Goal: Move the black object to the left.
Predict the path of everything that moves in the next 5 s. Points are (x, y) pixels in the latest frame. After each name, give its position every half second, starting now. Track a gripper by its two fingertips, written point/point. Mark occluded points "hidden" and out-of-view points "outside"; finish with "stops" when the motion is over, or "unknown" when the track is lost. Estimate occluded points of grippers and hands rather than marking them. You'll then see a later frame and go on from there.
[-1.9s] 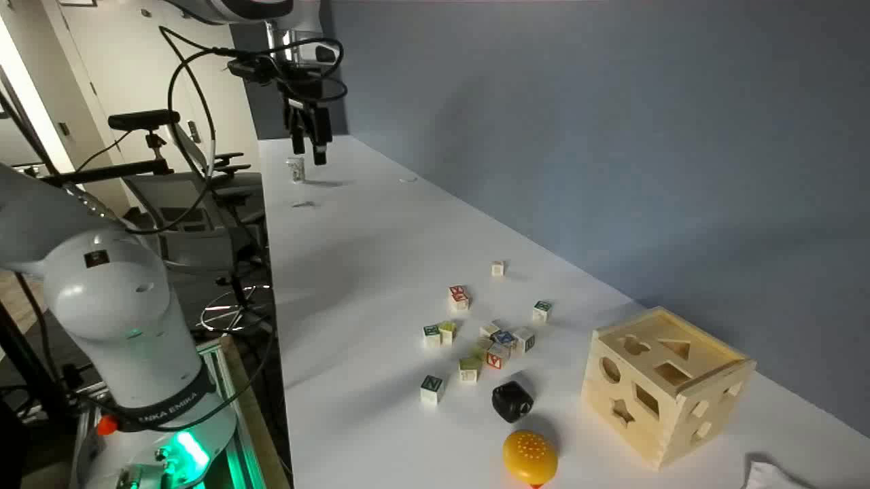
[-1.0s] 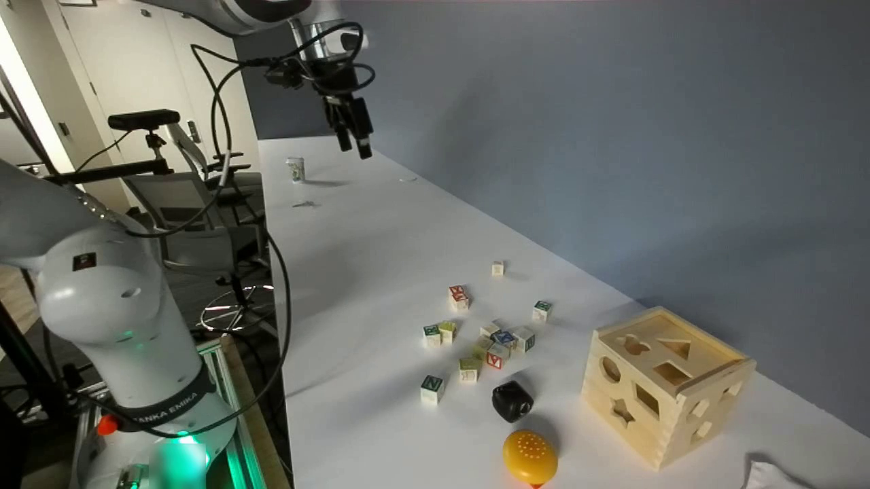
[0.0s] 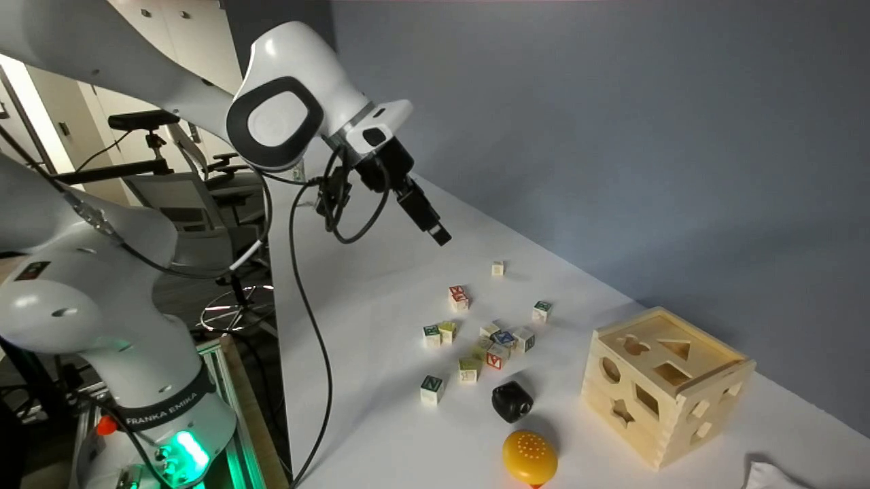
black faceted object: (511, 401) (511, 401) (511, 401) (511, 401) (511, 401) (511, 401) (511, 401) (511, 401) (513, 401) (520, 382) (508, 370)
gripper: (446, 240)/(436, 222) (458, 233)/(445, 218) (493, 276)/(475, 255) (514, 371)/(494, 334) (515, 390)/(495, 350) (509, 402)/(490, 361) (510, 414)/(489, 372) (508, 424)/(487, 382) (510, 415)/(497, 391) (512, 395)/(505, 383) (511, 369)/(503, 359)

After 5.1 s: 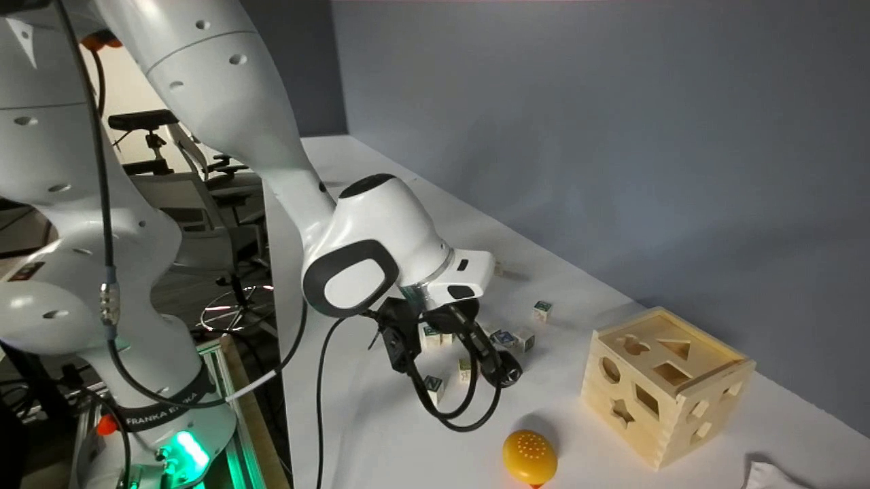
black faceted object: (502, 368) (439, 378) (397, 347) (375, 316) (376, 310) (382, 319) (387, 326) (388, 334) (388, 342) (389, 347) (390, 352)
green-topped alphabet block: (431, 390) (416, 391) stops
gripper: (499, 373)/(491, 364) (439, 383)/(433, 373) (401, 354)/(396, 345) (367, 302)/(365, 291) (369, 325)/(371, 313) (373, 331)/(379, 319) (380, 327)/(389, 317) (379, 337)/(390, 328) (376, 353)/(392, 340) (380, 386)/(408, 355) (403, 364)/(422, 329)

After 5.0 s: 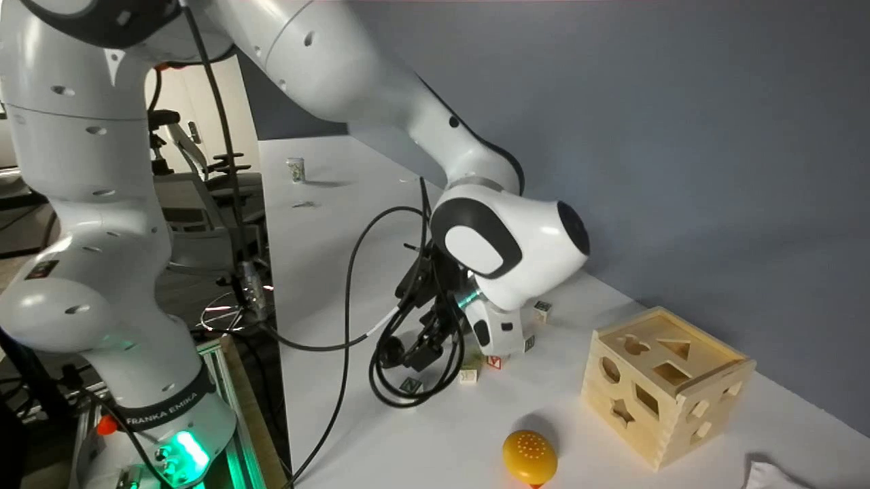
gripper: (403, 364)/(422, 329) (388, 320)/(392, 289) (372, 307)/(369, 294) (374, 308)/(373, 307) (375, 323)/(375, 323) (375, 328)/(375, 327) (372, 337)/(372, 336) (386, 351)/(386, 351) (398, 356)/(398, 356) (403, 361)/(403, 361) (401, 344)/(401, 344)

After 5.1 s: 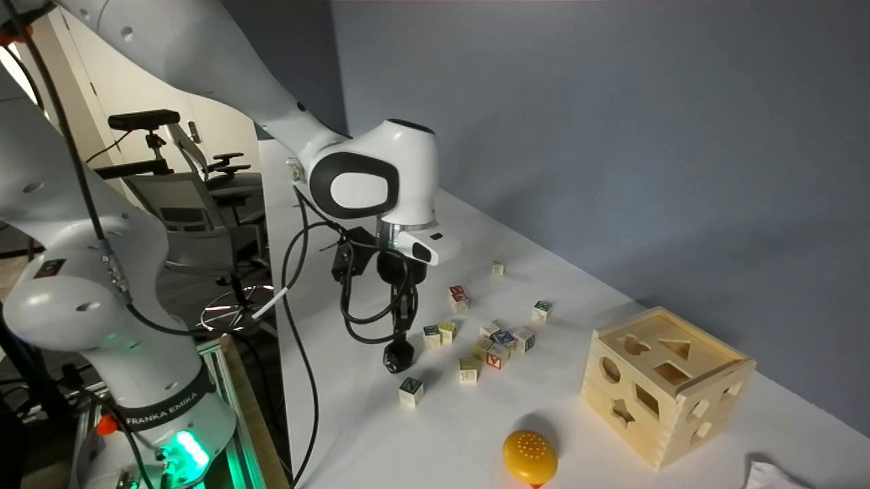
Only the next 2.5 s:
gripper: (400, 342)/(400, 341) (393, 338)/(393, 338) (393, 346)/(392, 346) (397, 351)/(397, 351) (396, 330)/(396, 330) (370, 296)/(369, 288)

